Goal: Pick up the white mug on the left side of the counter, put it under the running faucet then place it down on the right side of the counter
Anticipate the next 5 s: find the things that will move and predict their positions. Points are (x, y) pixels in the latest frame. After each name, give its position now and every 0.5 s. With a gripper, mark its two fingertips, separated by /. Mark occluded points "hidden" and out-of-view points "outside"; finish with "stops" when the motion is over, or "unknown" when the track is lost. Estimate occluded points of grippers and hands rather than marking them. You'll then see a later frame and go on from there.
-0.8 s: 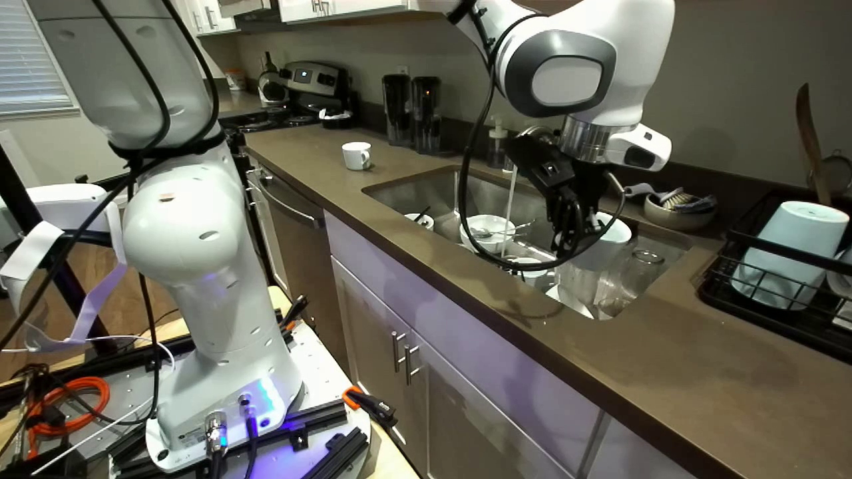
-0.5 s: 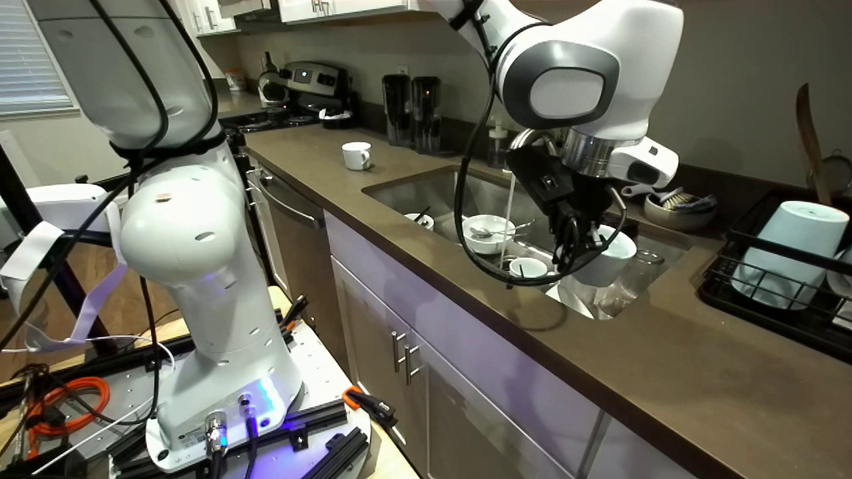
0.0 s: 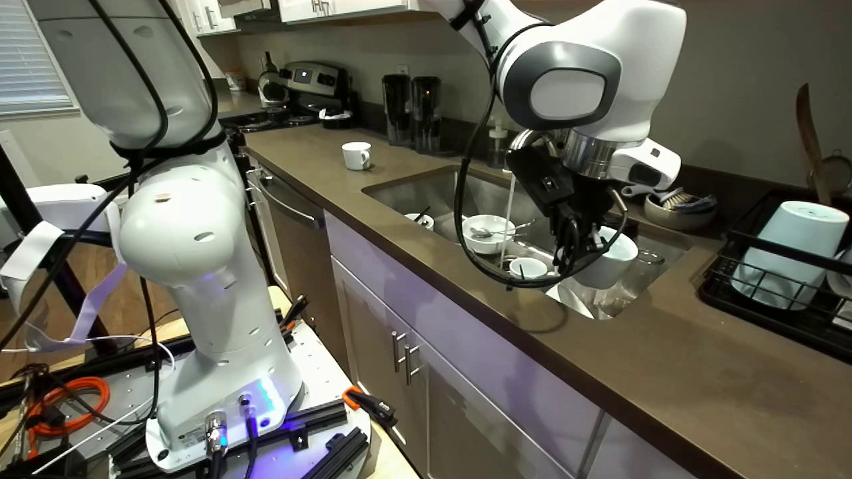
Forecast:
white mug: (603, 258) (603, 258) (603, 258) (603, 258) (603, 258) (601, 260) (600, 264) (605, 271) (622, 273) (644, 278) (677, 288)
gripper: (564, 273)/(560, 267) (564, 273)/(560, 267) (564, 273)/(560, 267) (564, 273)/(560, 267) (564, 273)/(560, 267) (564, 273)/(560, 267) (563, 281)/(559, 275) (563, 285)/(559, 279) (579, 288)/(575, 281) (597, 291)/(593, 285) (632, 298)/(627, 291)

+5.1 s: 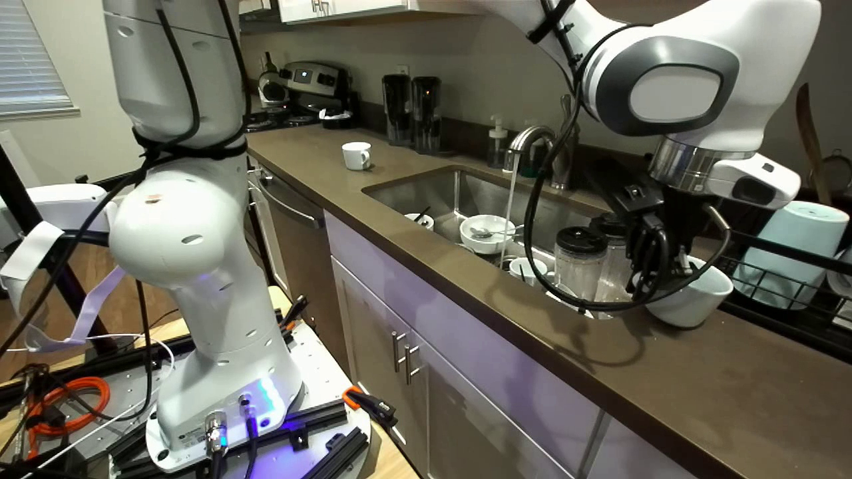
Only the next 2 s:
white mug: (687, 291) (713, 301) (727, 308) stops
gripper: (639, 302)/(634, 295) (664, 312)/(660, 305) (674, 322)/(667, 310) (672, 329)/(662, 312) (657, 344)/(637, 305)

